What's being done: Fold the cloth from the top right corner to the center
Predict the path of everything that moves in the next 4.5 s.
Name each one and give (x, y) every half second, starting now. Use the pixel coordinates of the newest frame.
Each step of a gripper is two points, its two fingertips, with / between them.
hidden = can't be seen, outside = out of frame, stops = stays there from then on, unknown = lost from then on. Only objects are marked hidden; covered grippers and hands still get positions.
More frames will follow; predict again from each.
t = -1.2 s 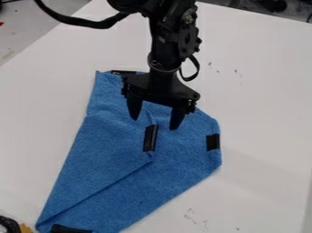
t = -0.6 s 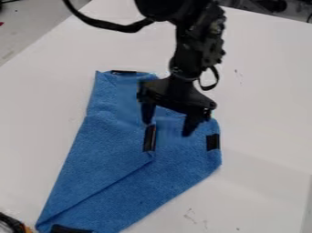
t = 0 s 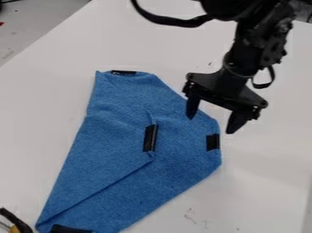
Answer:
blue cloth with black tape: (130, 153) (130, 153) (130, 153) (130, 153) (131, 153) (132, 153) (134, 152) (135, 153) (128, 154) (123, 155)
black robot gripper: (190, 119)/(228, 133) (206, 120)/(245, 135) (223, 129)/(263, 143) (233, 137)/(273, 149) (223, 140)/(258, 148) (212, 143)/(242, 148) (213, 142)/(229, 144) (209, 140)/(213, 139) (175, 139)/(179, 137) (148, 138)/(152, 136)

